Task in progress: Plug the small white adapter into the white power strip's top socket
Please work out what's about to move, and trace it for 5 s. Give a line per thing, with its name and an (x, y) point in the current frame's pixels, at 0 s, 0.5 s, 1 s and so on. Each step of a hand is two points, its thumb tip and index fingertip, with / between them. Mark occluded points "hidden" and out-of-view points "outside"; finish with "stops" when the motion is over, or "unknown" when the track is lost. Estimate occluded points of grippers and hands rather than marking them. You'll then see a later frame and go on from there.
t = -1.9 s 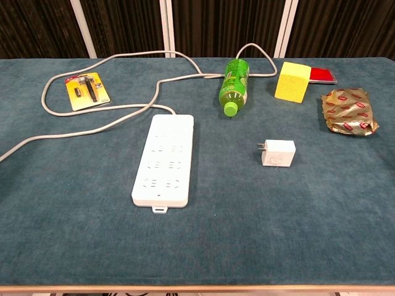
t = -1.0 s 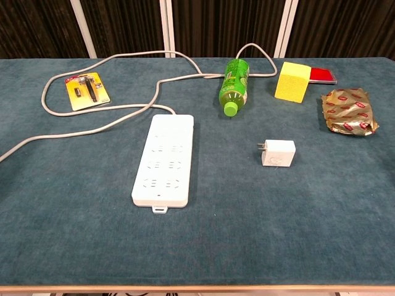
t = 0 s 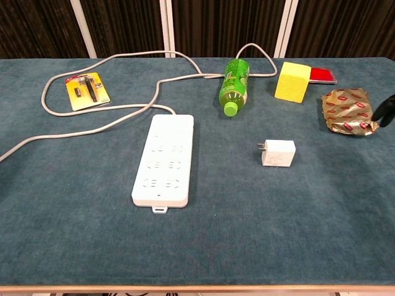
small white adapter: (278, 153) (278, 153) (278, 153) (278, 153) (273, 152) (261, 149) (256, 149) stops
black five-fingered robot hand: (394, 155)/(373, 120) (348, 173)/(323, 138) (329, 181)/(306, 148) (319, 184)/(297, 152) (308, 180)/(289, 150) (293, 170)/(273, 139) (281, 153)/(264, 120) (264, 155)/(253, 124) (253, 156)/(248, 131) (253, 156)/(250, 135) (250, 155)/(249, 135)

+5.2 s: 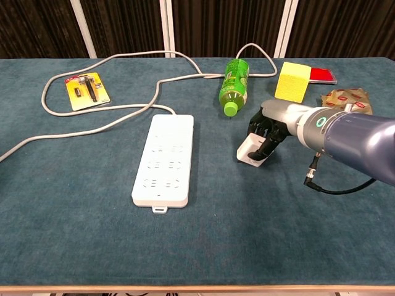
small white adapter: (254, 150) (244, 135) (225, 123) (205, 117) (193, 111) (185, 114) (181, 118) (183, 120) stops
black five-fingered robot hand: (249, 155)/(248, 136) (240, 141)/(235, 121) (221, 130)/(214, 109) (199, 123)/(194, 102) (186, 117)/(184, 97) (179, 120)/(177, 99) (176, 124)/(173, 104) (177, 125)/(174, 105) (179, 126)/(176, 106) stops

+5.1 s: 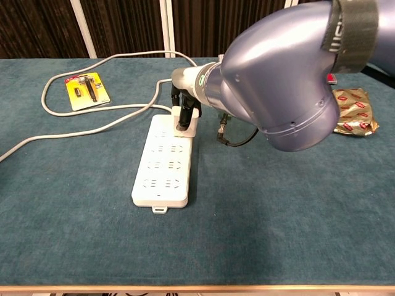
black five-fingered robot hand: (180, 128)/(176, 108) (173, 131)/(169, 110) (175, 133)/(169, 112) (177, 133)/(170, 112) (178, 134)/(168, 112) (184, 143)/(166, 107) (194, 127)/(172, 78) (227, 104)/(208, 65) (240, 84)/(224, 70) (228, 81)/(212, 81) (208, 89)/(193, 94)

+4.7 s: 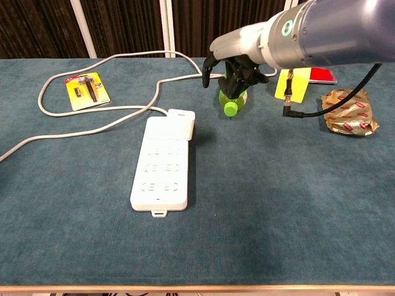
black five-fingered robot hand: (221, 81)/(206, 86) (199, 94)/(185, 100) (190, 99)/(176, 105) (186, 106)/(174, 112) (185, 108)/(173, 113) (182, 110)/(169, 113) (182, 111)/(169, 113) (185, 113)/(170, 115) (186, 115)/(171, 116) (188, 117)/(172, 116) (190, 114)/(175, 116)

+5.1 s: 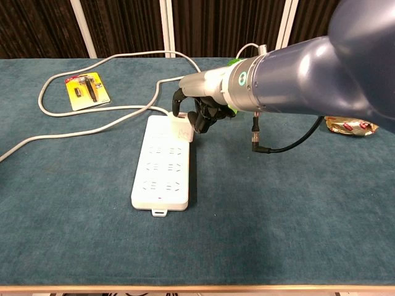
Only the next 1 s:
black five-fingered robot hand: (190, 114)/(176, 116) (198, 68)/(182, 47) (288, 56)/(293, 0)

